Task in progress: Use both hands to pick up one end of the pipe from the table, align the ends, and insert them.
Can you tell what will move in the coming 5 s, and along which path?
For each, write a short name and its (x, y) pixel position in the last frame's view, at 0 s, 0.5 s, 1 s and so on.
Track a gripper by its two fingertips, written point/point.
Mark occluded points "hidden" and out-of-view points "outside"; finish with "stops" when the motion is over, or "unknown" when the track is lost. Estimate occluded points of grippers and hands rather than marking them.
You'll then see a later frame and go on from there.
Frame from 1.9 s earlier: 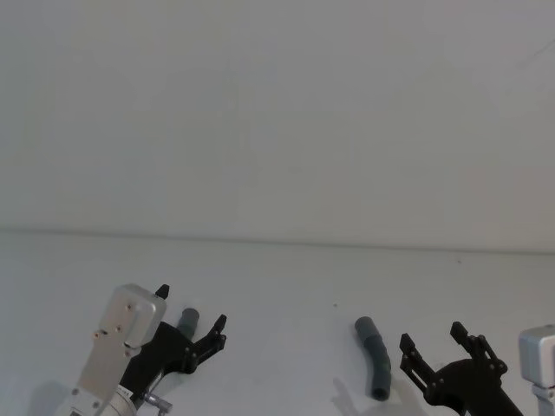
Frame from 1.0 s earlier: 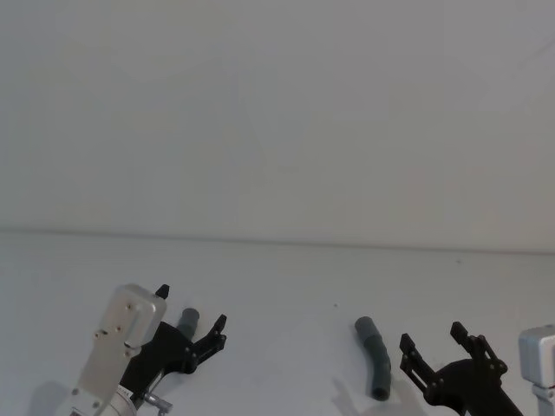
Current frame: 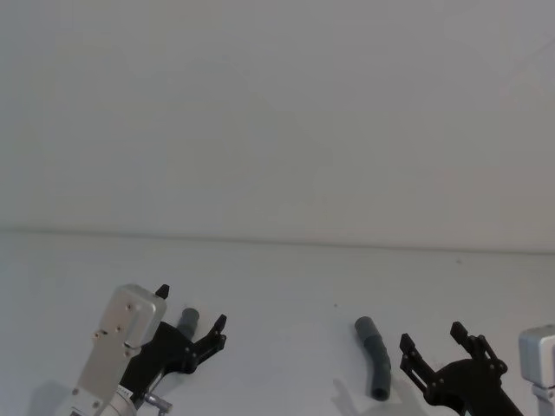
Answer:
robot's left gripper: (170, 288)/(224, 319) (170, 288)/(224, 319) (163, 287)/(218, 315) (133, 286)/(192, 303) (116, 296)/(176, 304) (125, 307)/(182, 315) (140, 305)/(195, 317) (147, 308)/(200, 319) (150, 311)/(203, 320) (155, 316)/(207, 324) (159, 319)/(210, 328)

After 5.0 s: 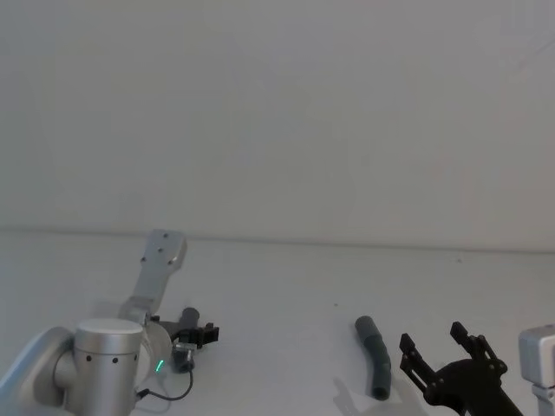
robot's left gripper: (159, 319)/(210, 328) (163, 318)/(213, 328) (165, 319)/(215, 327) (166, 320)/(215, 327) (169, 321)/(214, 328) (180, 323)/(203, 327) stops
robot's right gripper: (402, 337)/(451, 324) (402, 337)/(451, 324) (402, 337)/(451, 324) (402, 337)/(451, 324) (402, 337)/(451, 324) (402, 337)/(451, 324) (402, 337)/(451, 324) (393, 339)/(442, 325) (365, 346)/(411, 329) (362, 339)/(408, 326) (370, 326)/(417, 320)

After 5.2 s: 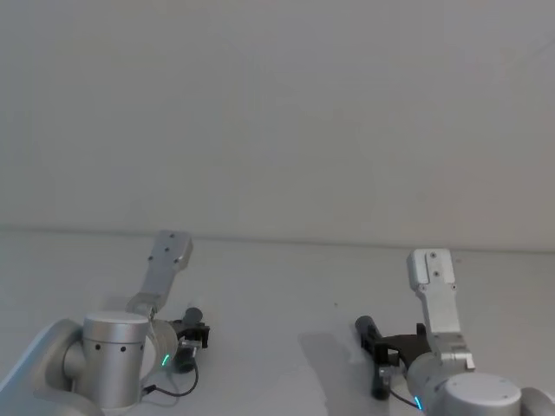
robot's right gripper: (369, 329)/(415, 325) (356, 337)/(401, 334) (349, 335)/(393, 332) (349, 333)/(393, 331) (349, 334)/(392, 331) (349, 336)/(392, 333) (348, 337)/(394, 333) (357, 336)/(383, 334) (363, 336)/(378, 335) (363, 336)/(378, 335) (362, 327)/(378, 326)

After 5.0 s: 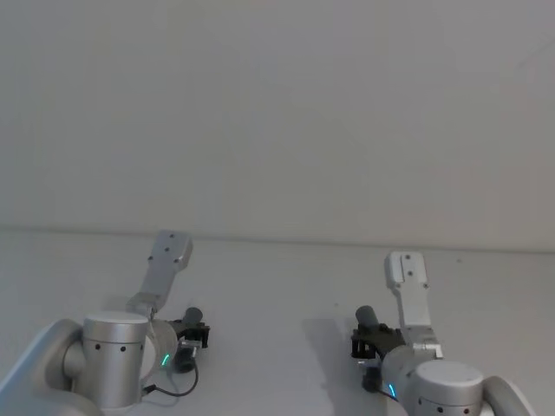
gray hose with white connector: (187, 337) (187, 337) (187, 337) (187, 337) (187, 337) (187, 337) (187, 337) (187, 337) (187, 337) (186, 335) (179, 325)
gray corrugated hose: (371, 348) (371, 322) (369, 302) (364, 299) (362, 308) (362, 321) (370, 338) (375, 325) (378, 305) (381, 311) (382, 315)
robot's left gripper: (183, 324)/(200, 327) (183, 324)/(200, 327) (183, 324)/(200, 327) (183, 324)/(200, 327) (183, 324)/(200, 327) (183, 324)/(200, 327) (183, 324)/(200, 327) (183, 324)/(200, 327) (183, 324)/(200, 327) (183, 324)/(200, 327) (177, 310)/(194, 315)
robot's right gripper: (362, 327)/(378, 326) (360, 299)/(375, 297) (353, 276)/(368, 272) (343, 275)/(357, 267) (338, 290)/(350, 277) (343, 317)/(352, 298) (355, 342)/(361, 320) (358, 329)/(363, 308) (359, 310)/(365, 290) (362, 317)/(368, 297) (363, 321)/(369, 301)

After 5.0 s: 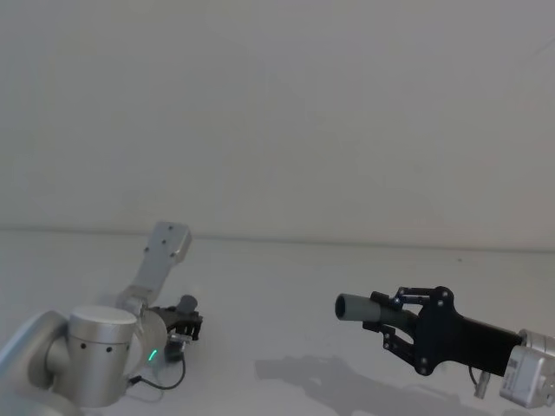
gray hose with white connector: (179, 325) (181, 302) (184, 293) (180, 298) (171, 308) (179, 307) (195, 306) (216, 307) (234, 309) (246, 310) (252, 311)
gray corrugated hose: (382, 315) (382, 316) (382, 316) (383, 317) (384, 318) (396, 316) (405, 313) (406, 308) (404, 305) (401, 304) (396, 305)
robot's left gripper: (177, 310)/(194, 315) (182, 284)/(198, 292) (192, 274)/(206, 286) (191, 288)/(201, 303) (181, 299)/(190, 317) (189, 294)/(196, 313) (209, 294)/(216, 313) (231, 295)/(237, 314) (251, 299)/(255, 318) (262, 302)/(266, 321) (268, 302)/(271, 320)
robot's right gripper: (363, 321)/(369, 301) (364, 323)/(369, 303) (364, 323)/(370, 303) (364, 323)/(370, 303) (364, 324)/(370, 304) (376, 325)/(381, 305) (389, 317)/(394, 298) (389, 314)/(394, 295) (386, 310)/(391, 291) (382, 310)/(386, 292) (377, 313)/(380, 294)

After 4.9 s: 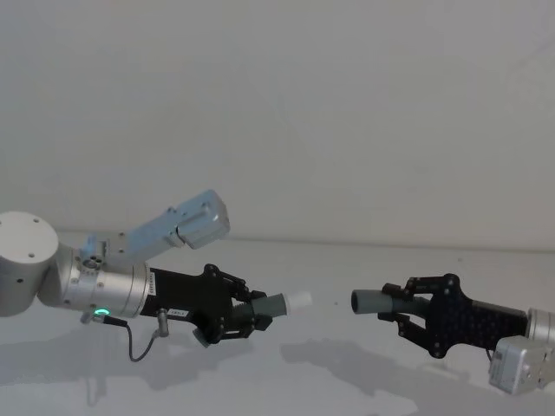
gray hose with white connector: (251, 311) (256, 310) (262, 309) (268, 309) (270, 309) (271, 309) (273, 306) (276, 305) (278, 304) stops
gray corrugated hose: (397, 305) (394, 303) (390, 301) (387, 299) (387, 302) (390, 298) (390, 294) (387, 294) (384, 294) (385, 295) (387, 298)
robot's left gripper: (266, 303)/(270, 321) (272, 301)/(276, 319) (280, 300)/(283, 319) (285, 300)/(288, 318) (287, 300)/(290, 318) (287, 301)/(291, 319) (289, 298)/(292, 316) (292, 296)/(295, 314) stops
robot's right gripper: (378, 313)/(381, 294) (371, 311)/(374, 293) (368, 305)/(370, 286) (366, 307)/(368, 289) (365, 314)/(366, 296) (369, 306)/(371, 288) (369, 302)/(371, 283) (365, 305)/(367, 286) (362, 302)/(364, 283) (363, 303)/(364, 284) (365, 308)/(366, 290)

